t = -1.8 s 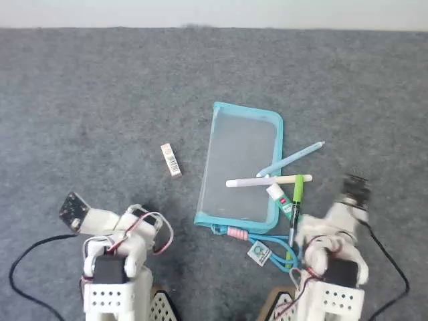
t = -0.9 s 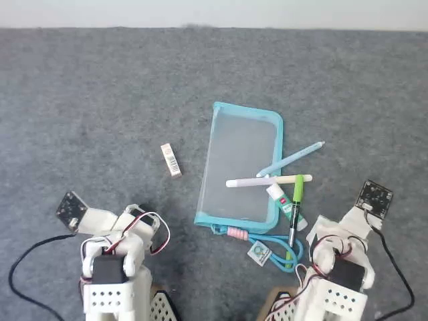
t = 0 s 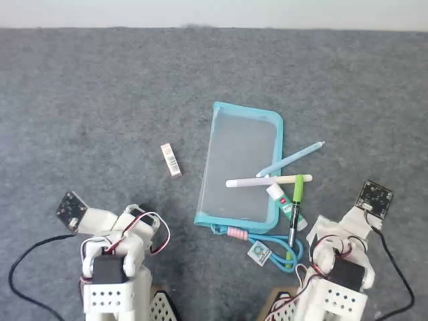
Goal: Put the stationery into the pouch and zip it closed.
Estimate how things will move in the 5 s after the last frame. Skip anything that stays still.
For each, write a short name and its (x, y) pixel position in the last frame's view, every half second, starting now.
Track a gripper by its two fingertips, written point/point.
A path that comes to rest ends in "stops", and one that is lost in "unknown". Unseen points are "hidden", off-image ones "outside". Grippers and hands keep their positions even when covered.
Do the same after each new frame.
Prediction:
light blue pen: (291, 159) (291, 159) (291, 161) (291, 162) (291, 164) (291, 164) (292, 163) (296, 161) (299, 159) stops
lilac and cream pen: (269, 181) (269, 181) (270, 183) (271, 185) (272, 187) (272, 187) (275, 185) (282, 182) (289, 179) (296, 185) (298, 187)
green and black marker: (294, 221) (294, 221) (282, 226) (271, 232) (262, 236) (262, 236) (266, 236) (275, 234) (284, 233) (295, 206) (304, 185)
green and white glue stick: (287, 207) (286, 207) (286, 208) (286, 209) (286, 209) (287, 209) (289, 210) (295, 212) (301, 213) stops
right gripper: (320, 232)/(326, 235) (301, 225)/(307, 227) (305, 217)/(311, 218) (309, 210)/(314, 209) (306, 205)/(311, 203) (279, 212)/(284, 209) (268, 213)/(274, 210) (283, 205)/(289, 203) (298, 197)/(304, 195) (314, 173)/(320, 173) (326, 152)/(332, 153)

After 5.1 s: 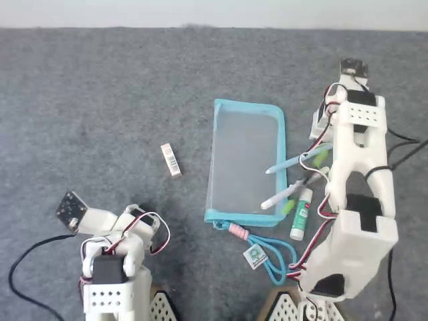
green and black marker: (306, 182) (324, 193) (324, 193) (328, 186) (332, 178) stops
green and white glue stick: (302, 215) (300, 214) (300, 214) (314, 195) (330, 167) (321, 164) (320, 163) (319, 164) (320, 167) (324, 171) (325, 175)
right gripper: (328, 148)/(334, 149) (301, 159)/(312, 160) (303, 189)/(313, 190) (315, 187)/(326, 189) (326, 161)/(339, 164) (312, 156)/(329, 160) (311, 157)/(329, 161) (309, 158)/(329, 162) (310, 159)/(330, 164) (315, 161)/(334, 166) (314, 162)/(333, 167)

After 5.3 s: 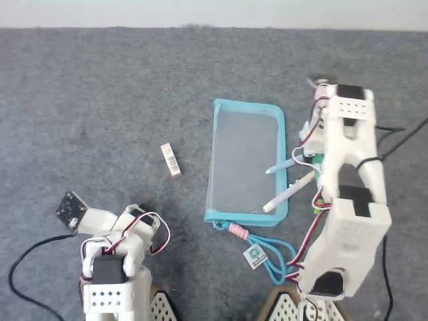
light blue pen: (301, 158) (301, 158) (301, 158) (306, 163) (314, 169) (318, 170) (318, 170) (323, 167) (326, 162) stops
lilac and cream pen: (298, 185) (300, 187) (300, 187) (299, 189) (299, 191) (298, 192) (298, 192) (303, 194) (309, 195) stops
green and black marker: (332, 178) hidden (334, 180) (340, 183) (347, 186) (351, 188) (353, 189) (357, 192) (364, 197) stops
green and white glue stick: (322, 179) hidden hidden (328, 193) (329, 194) (331, 194) hidden (335, 199) (342, 201) stops
right gripper: (308, 162)/(328, 167) (310, 181)/(327, 179) (304, 165)/(322, 165) (302, 160)/(324, 163) (319, 154)/(342, 162) (320, 155)/(340, 162) (286, 178)/(300, 177) (302, 176)/(314, 179) (335, 168)/(345, 173) (298, 170)/(308, 170) (259, 207)/(267, 203)

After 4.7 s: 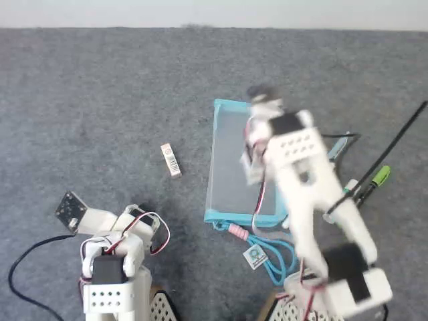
blue mesh zipper pouch: (247, 163) (247, 163) (247, 163) (249, 163) (254, 161) stops
right gripper: (275, 175)/(284, 173) (248, 229)/(255, 222) (245, 225)/(251, 219) (248, 223)/(255, 216) (261, 215)/(269, 209) (265, 211)/(279, 202) (260, 222)/(277, 211) (258, 225)/(273, 214) (259, 225)/(271, 216) (261, 224)/(268, 218) (262, 222)/(267, 218)

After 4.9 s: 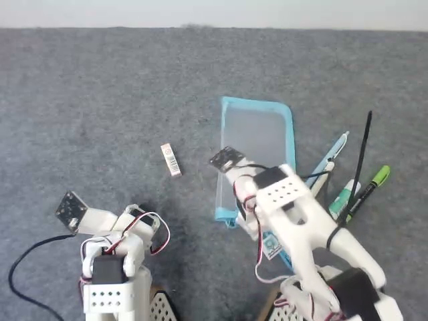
blue mesh zipper pouch: (256, 160) (257, 155) (256, 146) (253, 132) (253, 132) (253, 132) (253, 128) (250, 126) (255, 131) (259, 134) (259, 136)
left gripper: (142, 206)/(148, 208) (142, 206)/(148, 208) (142, 206)/(148, 208) (142, 206)/(148, 208) (142, 206)/(148, 208) (142, 206)/(148, 208) (142, 206)/(148, 208) (142, 205)/(148, 207) (146, 202)/(152, 204) (154, 199)/(160, 202) (166, 191)/(171, 194)
right gripper: (262, 224)/(267, 220) (261, 216)/(266, 212) (259, 205)/(265, 201) (259, 195)/(266, 190) (254, 207)/(266, 198) (247, 202)/(261, 192) (252, 192)/(260, 186) (254, 190)/(259, 186) (262, 195)/(266, 191) (267, 199)/(272, 196) (268, 201)/(273, 198)

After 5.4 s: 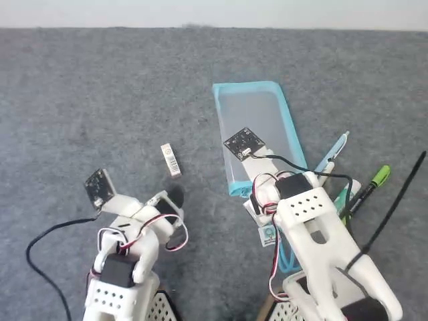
blue mesh zipper pouch: (259, 136) (259, 136) (259, 136) (257, 122) (235, 136) (230, 142) (230, 144) (230, 145) (239, 148) stops
left gripper: (175, 185)/(180, 187) (112, 164)/(116, 165) (120, 166)/(124, 166) (146, 151)/(158, 155) (146, 155)/(184, 168) (145, 157)/(190, 172) (150, 157)/(192, 173) (159, 156)/(195, 175) (158, 156)/(201, 180) (161, 156)/(203, 182) (162, 156)/(203, 179)
right gripper: (269, 203)/(274, 199) (269, 203)/(274, 199) (269, 203)/(274, 199) (262, 170)/(267, 166) (233, 181)/(238, 176) (226, 187)/(231, 183) (225, 190)/(230, 186) (224, 193)/(229, 189) (234, 197)/(239, 192) stops

